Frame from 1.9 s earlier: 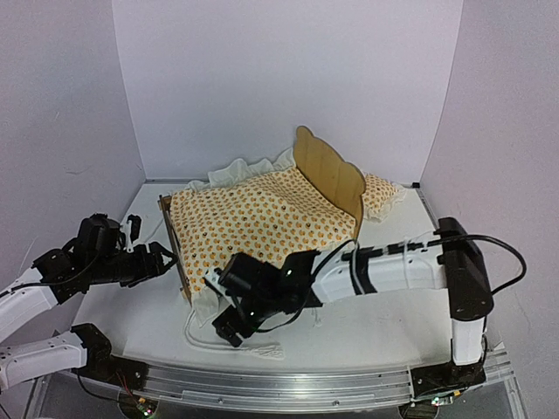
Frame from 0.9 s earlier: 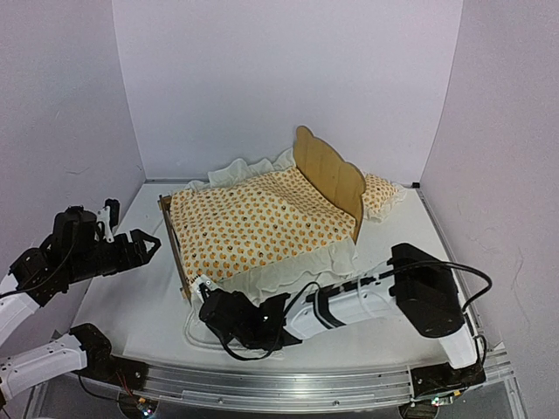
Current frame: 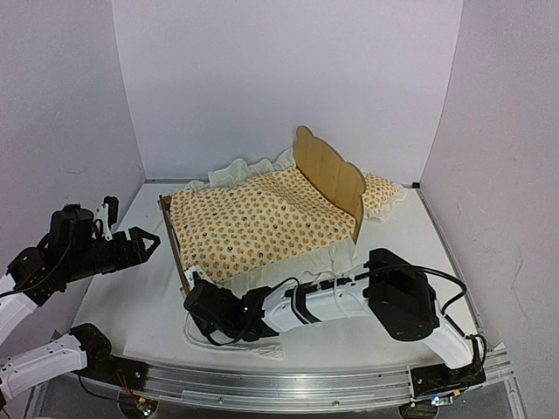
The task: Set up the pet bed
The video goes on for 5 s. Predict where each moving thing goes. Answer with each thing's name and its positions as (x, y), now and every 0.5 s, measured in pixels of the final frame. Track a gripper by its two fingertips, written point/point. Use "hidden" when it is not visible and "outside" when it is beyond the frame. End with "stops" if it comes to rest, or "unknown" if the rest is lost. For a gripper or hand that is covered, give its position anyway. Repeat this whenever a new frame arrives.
robot's left gripper: (135, 250)/(159, 241) (137, 251)/(161, 243) (173, 276)/(188, 271) (188, 275)/(198, 273) (219, 272)/(228, 272) (241, 302)/(250, 303) (252, 313)/(258, 313) (254, 314)/(257, 314) (243, 315)/(248, 316) (237, 312)/(246, 315) (226, 309)/(226, 309)
robot's right gripper: (196, 310)/(213, 300) (216, 296)/(216, 295) (218, 277)/(218, 276) (244, 229)/(244, 229) (259, 202)/(259, 202) (263, 204)/(263, 204) stops

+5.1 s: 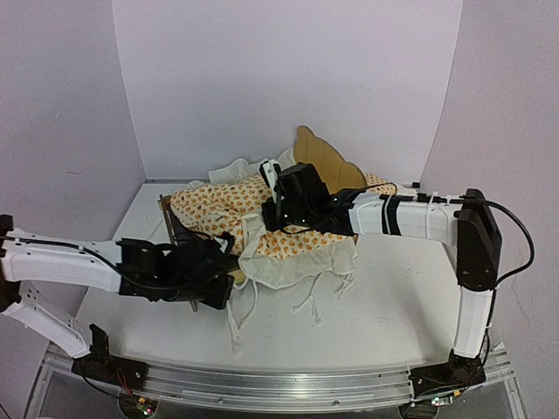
robot's left gripper: (228, 288)/(228, 288) (207, 205)/(207, 205) (202, 213)/(202, 213) (208, 231)/(208, 231) (210, 251)/(210, 251) (206, 245)/(206, 245) (218, 251)/(218, 251) (214, 268)/(219, 270) (206, 265)/(225, 267) (207, 285)/(232, 288) (212, 245)/(236, 243)
robot's right gripper: (266, 208)/(267, 208) (267, 209)/(267, 209) (267, 207)/(268, 207) (268, 205)/(268, 205) (267, 206)/(267, 205) (267, 206)/(267, 206) (267, 206)/(267, 206) (266, 207)/(267, 207) (265, 209)/(266, 209) (260, 230)/(260, 230) (246, 237)/(246, 237)

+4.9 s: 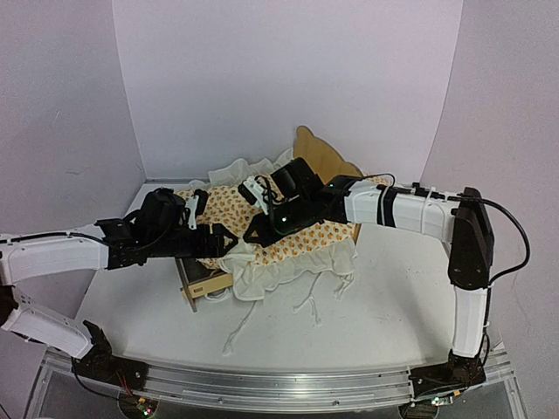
robot's left gripper: (211, 243)/(236, 240) (220, 237)/(229, 237) (219, 237)/(226, 236) (218, 237)/(226, 237) (216, 235)/(224, 235) (211, 232)/(221, 232) (171, 229)/(193, 225) (189, 294)/(203, 285) (209, 317)/(222, 307) (217, 313)/(217, 312) (191, 310)/(191, 310)
robot's right gripper: (246, 239)/(246, 239) (246, 239)/(260, 232) (240, 341)/(251, 306) (210, 311)/(218, 296) (203, 301)/(218, 285) (219, 303)/(220, 303) (209, 342)/(209, 341) (216, 307)/(216, 307) (218, 334)/(218, 334) (222, 336)/(223, 336) (241, 346)/(249, 323)

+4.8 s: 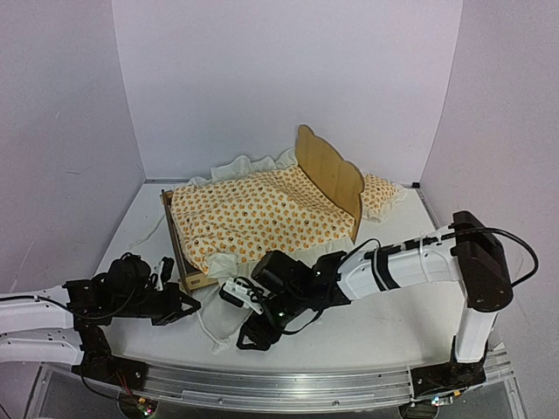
robot's left gripper: (199, 306)/(199, 306) (176, 306)/(176, 306) (172, 317)/(172, 317) (173, 322)/(173, 321) (175, 326)/(175, 326) (185, 327)/(186, 327) (189, 333)/(189, 333) (192, 326)/(192, 326) (196, 314)/(196, 314) (189, 289)/(189, 289) (185, 287)/(185, 287)
robot's right gripper: (239, 347)/(251, 329) (234, 349)/(232, 322) (230, 347)/(227, 332) (231, 348)/(229, 326) (226, 340)/(226, 322) (230, 322)/(230, 322) (173, 254)/(173, 254) (172, 282)/(174, 281) (199, 295)/(217, 282) (211, 320)/(223, 310) (194, 312)/(202, 305)

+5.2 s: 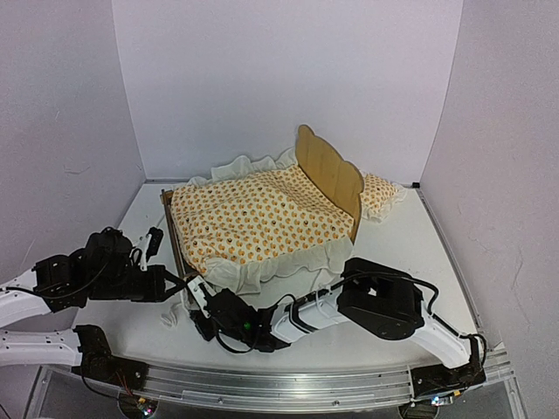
robot's left gripper: (183, 285)/(183, 285) (182, 279)/(182, 279) (182, 278)/(182, 278) (186, 288)/(186, 288) (172, 317)/(194, 317) (191, 295)/(203, 295) (205, 297)/(211, 297) (213, 286)/(224, 288) (218, 281)/(219, 281) (211, 287)/(211, 287) (208, 292)/(208, 292)
robot's right gripper: (190, 312)/(200, 304) (169, 321)/(186, 307) (173, 320)/(177, 317) (230, 326)/(230, 326) (235, 312)/(235, 312) (231, 309)/(231, 308) (230, 309)/(231, 309) (233, 312)/(233, 312) (233, 310)/(234, 310) (220, 303)/(220, 302) (206, 288)/(207, 288)

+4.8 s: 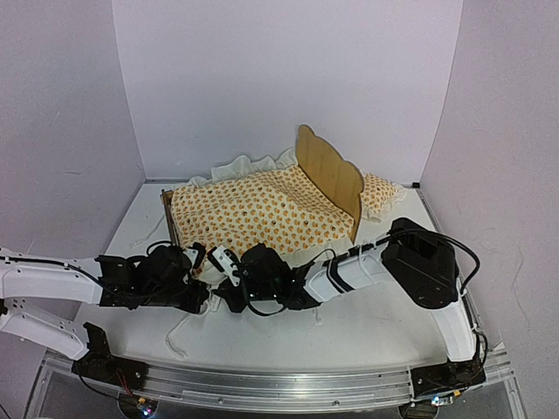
robot's left gripper: (206, 295)/(207, 295) (195, 285)/(207, 286) (181, 298)/(191, 287) (184, 299)/(192, 285) (190, 300)/(196, 284) (192, 289)/(193, 289) (190, 283)/(190, 282) (185, 278)/(185, 278) (179, 278)/(179, 278) (174, 277)/(174, 277) (164, 270)/(164, 269)
robot's right gripper: (215, 292)/(215, 291) (200, 294)/(200, 294) (195, 291)/(196, 291) (195, 294)/(195, 293) (195, 294)/(195, 293) (196, 294)/(196, 294) (214, 311)/(224, 304) (195, 362)/(210, 338) (185, 361)/(195, 337) (174, 356)/(179, 335) (213, 351)/(213, 351)

